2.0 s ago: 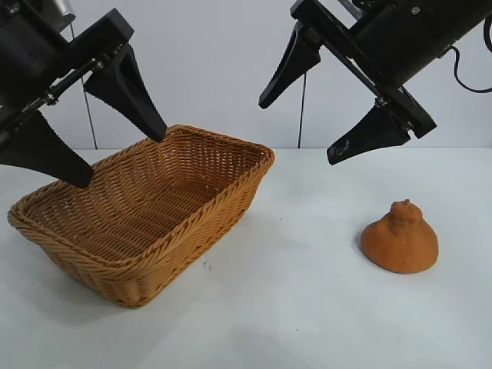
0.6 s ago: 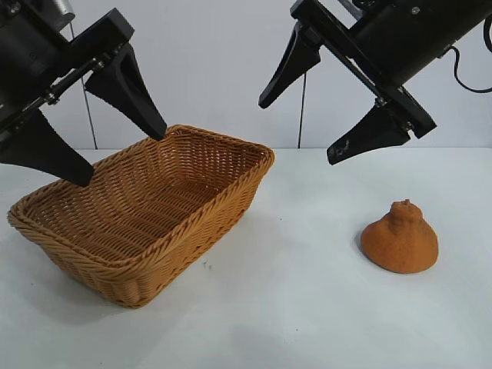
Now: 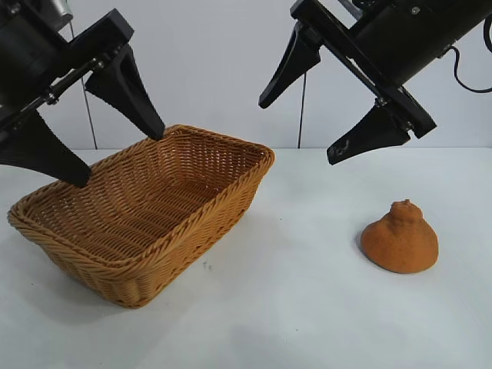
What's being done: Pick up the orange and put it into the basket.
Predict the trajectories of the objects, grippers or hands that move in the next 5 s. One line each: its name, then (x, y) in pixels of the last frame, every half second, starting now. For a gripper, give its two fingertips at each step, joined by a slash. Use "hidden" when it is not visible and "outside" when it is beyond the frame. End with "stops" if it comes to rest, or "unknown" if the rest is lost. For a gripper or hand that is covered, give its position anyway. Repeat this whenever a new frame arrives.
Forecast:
wicker basket: (141, 213) (141, 213) (141, 213) (141, 213) (141, 213) (142, 213) (162, 202) (181, 192) (193, 197) (197, 221) (199, 224)
robot's left gripper: (74, 175)/(127, 151) (5, 163)/(66, 129) outside/(40, 135) (9, 261)/(64, 222) (56, 305)/(105, 266) (80, 284)/(89, 276) (74, 234)/(80, 230) (80, 206)/(87, 203) (84, 202)/(91, 200) (97, 243)/(103, 241) (80, 241)/(122, 230)

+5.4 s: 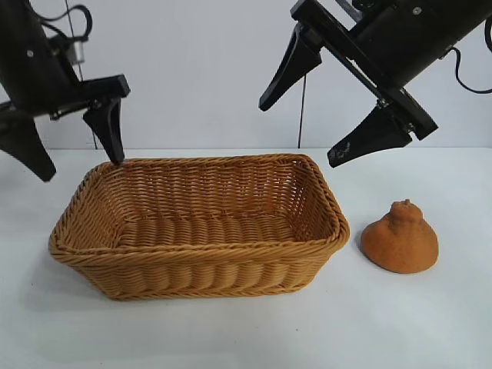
orange with a knobbed top: (400, 239) (400, 239) (400, 239) (400, 239) (400, 239) (400, 239) (400, 239) (400, 239) (400, 239) (397, 218) (391, 169)
robot's left gripper: (42, 143)/(89, 139) outside outside outside stops
robot's right gripper: (277, 126)/(319, 159) (277, 127)/(319, 159) (277, 127)/(319, 159) (277, 127)/(319, 160) (277, 127)/(319, 160) (308, 159)/(355, 183) (376, 130)/(427, 135) (425, 149)/(476, 157) (386, 227)/(431, 238) (410, 246)/(414, 247) (423, 165)/(426, 166)

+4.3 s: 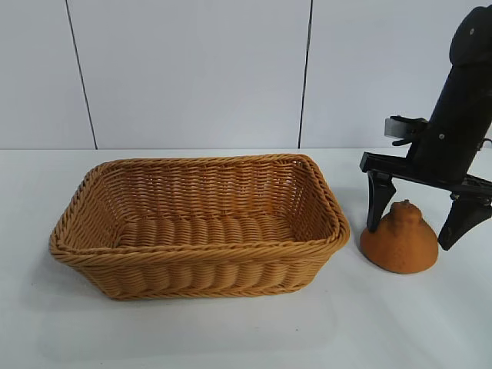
orange with a knobbed top: (400, 239) (394, 190) (388, 142) (367, 114) (282, 168) (201, 220) (205, 225) (209, 230) stops
robot's right gripper: (388, 243)/(427, 252) (415, 213)/(418, 213) (421, 121)/(424, 121) (307, 103)/(309, 104) (199, 157)/(202, 157) (199, 228)/(207, 229) (195, 217)/(236, 217) (222, 122)/(263, 118) (328, 105)/(366, 103) (415, 100)/(454, 100) (468, 165)/outside

